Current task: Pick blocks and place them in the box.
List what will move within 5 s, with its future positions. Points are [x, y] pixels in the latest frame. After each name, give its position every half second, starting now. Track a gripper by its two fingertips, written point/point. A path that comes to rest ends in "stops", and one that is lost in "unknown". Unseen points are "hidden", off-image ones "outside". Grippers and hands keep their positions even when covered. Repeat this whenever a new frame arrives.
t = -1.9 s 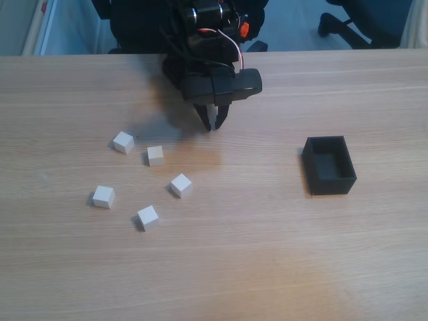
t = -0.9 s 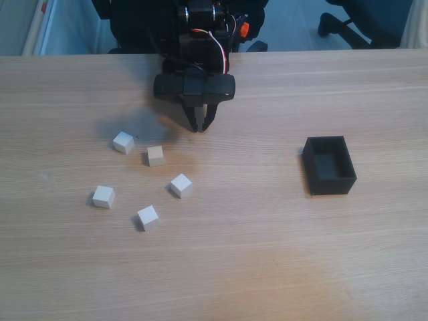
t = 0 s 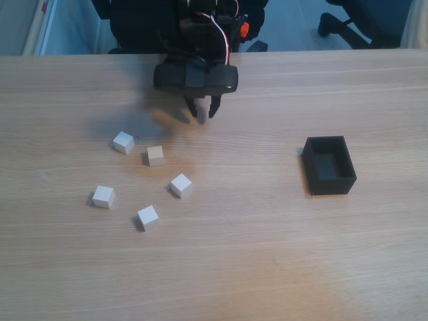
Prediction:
white cube: [155, 156] [155, 156] [155, 156] [155, 156] [155, 156] [155, 156] [165, 153] [187, 143] [251, 130] [316, 127] [329, 150]
gripper: [200, 119]/[207, 120] [189, 124]/[204, 125] [161, 143]/[180, 144] [141, 152]/[161, 153] [144, 154]/[164, 154] [146, 161]/[163, 161] [150, 164]/[161, 165] [162, 158]/[170, 158] [253, 136]/[261, 134] [317, 136]/[326, 133] [340, 142]/[360, 136]

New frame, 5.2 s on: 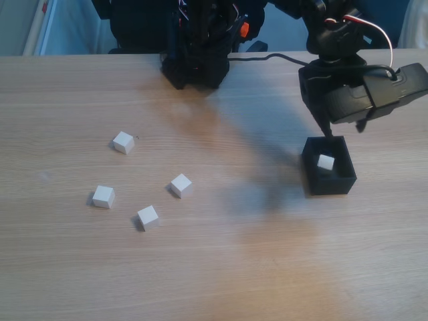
white cube: [181, 186] [181, 186] [181, 186] [181, 186] [181, 186] [183, 186] [185, 186] [190, 179] [240, 150] [295, 126] [326, 145]
gripper: [338, 142]/[359, 136] [236, 140]/[250, 140] [188, 153]/[206, 154] [175, 174]/[194, 174] [168, 186]/[189, 186] [175, 188]/[195, 187] [175, 196]/[196, 195] [174, 193]/[182, 193] [229, 164]/[237, 162] [298, 134]/[306, 131] [327, 133]/[342, 130]

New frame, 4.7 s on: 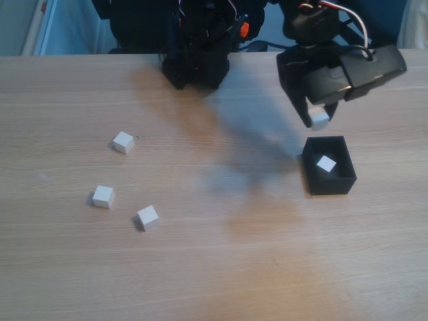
white cube: [318, 118] [331, 163] stops
white cube: [124, 142] [124, 142] [124, 142] [124, 142] [124, 142] [124, 142] [124, 142] [122, 142] [140, 145] [236, 133] [309, 126]
gripper: [314, 128]/[322, 125] [334, 133]/[353, 128] [284, 139]/[302, 138] [195, 142]/[210, 144] [129, 140]/[146, 145] [115, 138]/[132, 144] [118, 141]/[134, 147] [118, 144]/[125, 146] [134, 147]/[141, 149] [229, 143]/[237, 141] [313, 127]/[320, 123]

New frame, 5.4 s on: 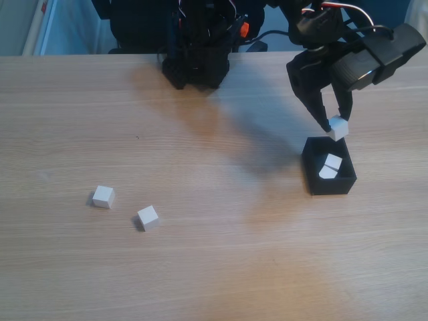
white cube: [338, 128] [331, 142] [320, 160] stops
gripper: [335, 132]/[342, 128] [330, 138]/[344, 131] [232, 139]/[244, 138] [185, 143]/[199, 142] [167, 160]/[180, 158] [151, 184]/[166, 182] [143, 208]/[159, 206] [136, 220]/[153, 218] [131, 223]/[148, 221] [136, 228]/[153, 225] [139, 231]/[156, 228]

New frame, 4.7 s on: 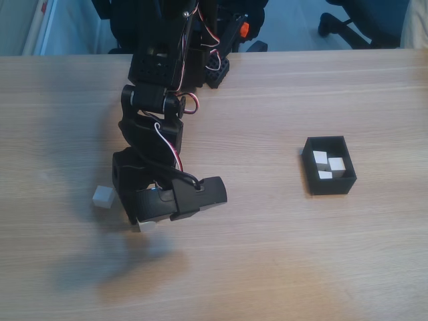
white cube: [146, 220] [151, 217] [156, 204] [210, 162] [288, 125] [323, 127] [332, 146] [334, 151] stops
gripper: [136, 230]/[153, 227] [145, 230]/[159, 227] [143, 224]/[151, 222] [203, 171]/[211, 168] [299, 129]/[305, 125] [327, 132]/[333, 128] [340, 133]/[351, 126] [278, 133]/[279, 133] [182, 135]/[184, 135] [137, 157]/[147, 159] [112, 172]/[138, 182]

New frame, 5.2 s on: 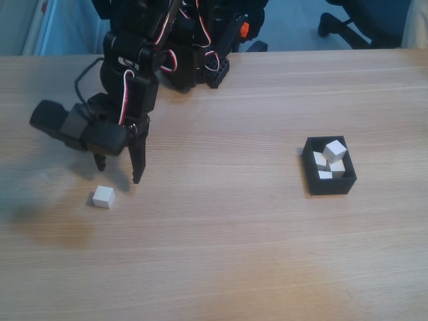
white cube: [104, 197] [104, 197] [103, 197] [111, 193] [122, 188] [233, 159] [328, 129] [342, 140] [323, 164] stops
gripper: [104, 177]/[130, 188] [92, 188]/[116, 200] [85, 199]/[108, 209] [86, 198]/[93, 201] [115, 195]/[123, 197] [230, 169]/[239, 167] [326, 139]/[334, 135] [345, 146]/[355, 141] [335, 148]/[343, 145] [274, 117]/[274, 117] [213, 127]/[213, 127]

